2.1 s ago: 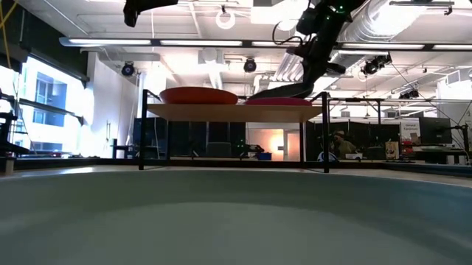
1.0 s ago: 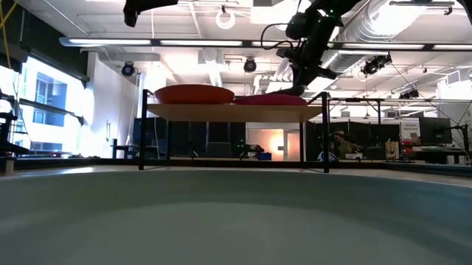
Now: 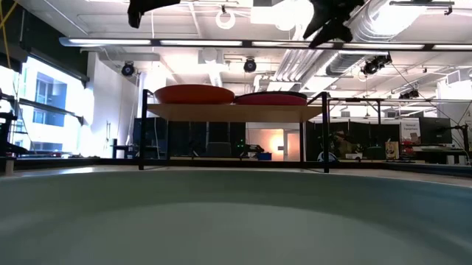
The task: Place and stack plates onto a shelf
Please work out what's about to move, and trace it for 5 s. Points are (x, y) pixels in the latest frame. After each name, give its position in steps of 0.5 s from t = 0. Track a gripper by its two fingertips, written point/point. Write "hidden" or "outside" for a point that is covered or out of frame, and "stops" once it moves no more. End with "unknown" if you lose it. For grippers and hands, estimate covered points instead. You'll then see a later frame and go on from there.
robot's left gripper: (181, 1)/outside (182, 0)/outside (181, 1)/outside (180, 3)/outside (18, 72)/(29, 56) outside outside outside outside outside outside
robot's right gripper: (303, 39)/(309, 47) outside/(307, 9) outside/(306, 9) outside/(306, 9) outside/(306, 13) (307, 0)/(307, 16) (308, 8)/(309, 22) stops

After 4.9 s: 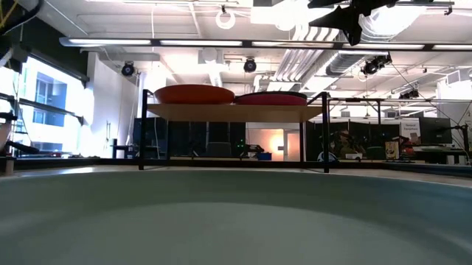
peach plate: (0, 135) (81, 39) (153, 10) (195, 44) (203, 67) (201, 76) (198, 85) (197, 89) stops
robot's left gripper: outside (57, 23)/(57, 22) (130, 32)/(130, 32) (174, 62)/(174, 62) (167, 81)/(167, 81) (169, 87)/(169, 87) (172, 89)/(172, 88) (171, 89)/(174, 88) (170, 86)/(177, 82) (186, 42)/(191, 33) (164, 27)/(164, 13)
robot's right gripper: (308, 9)/(309, 23) (308, 9)/(309, 23) (303, 19)/(304, 33) (303, 14)/(304, 29) (303, 14)/(304, 29) (302, 17)/(304, 32) (302, 17)/(304, 32) (302, 17)/(304, 32) (302, 17)/(304, 32) (300, 9)/(301, 24) outside/(297, 13)

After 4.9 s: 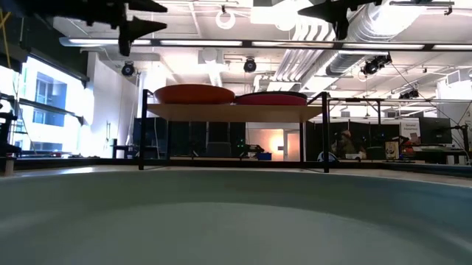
dusty red plate: hidden hidden hidden hidden hidden hidden hidden (468, 129) (393, 49) (323, 30) (288, 69)
robot's left gripper: (168, 25)/(169, 11) (161, 25)/(161, 11) (161, 27)/(162, 13) (161, 27)/(162, 13) (161, 30)/(162, 16) stops
robot's right gripper: outside/(297, 12) outside/(297, 13) outside/(297, 13) (419, 47)/(421, 69) outside outside outside outside (422, 44)/(422, 44) (301, 39)/(301, 39) (292, 75)/(292, 75)

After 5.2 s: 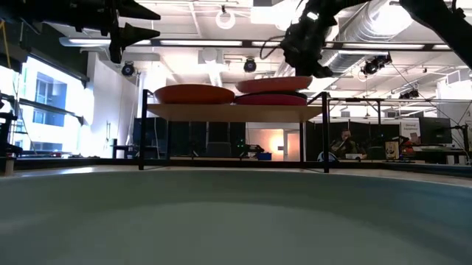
robot's left gripper: (161, 33)/(162, 19) (161, 33)/(162, 19) (161, 33)/(162, 19) (161, 33)/(162, 19) (161, 34)/(162, 19) (161, 33)/(162, 19) (171, 19)/(170, 3) (171, 14)/outside (168, 7)/outside (168, 6)/outside outside
robot's right gripper: (297, 85)/(297, 85) (295, 90)/(295, 90) (295, 92)/(295, 92) (291, 91)/(294, 93) (296, 71)/(303, 77) (288, 26)/(292, 37) outside/(306, 12) outside/(309, 18) (343, 40)/(354, 82) (351, 168)/(374, 179) (350, 206)/(372, 214)

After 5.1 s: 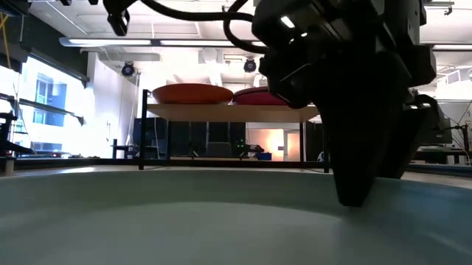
pale green plate: (225, 225) (221, 80) (215, 26) (204, 63) (194, 78) (195, 81) (193, 87) stops
robot's right gripper: (355, 214)/(374, 219) (332, 96)/(332, 97) (251, 37)/(251, 37) (229, 70)/(229, 70) (226, 82)/(226, 82) (223, 79)/(228, 84) (234, 67)/(245, 77) (300, 32)/(309, 48) outside (243, 53)/(243, 53) (225, 77)/(225, 77)

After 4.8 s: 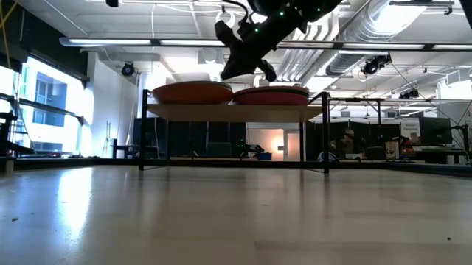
robot's left gripper: outside outside outside outside outside (148, 2)/(148, 2) (129, 31)/(129, 31) (120, 30)/(120, 30) (120, 32)/(120, 32) (120, 34)/(120, 34) (119, 56)/(119, 56)
robot's right gripper: (222, 76)/(222, 76) (237, 73)/(237, 73) (228, 86)/(228, 86) (275, 41)/(275, 41) outside outside outside outside (370, 31)/(370, 31) (371, 67)/(371, 67) (372, 64)/(372, 64)

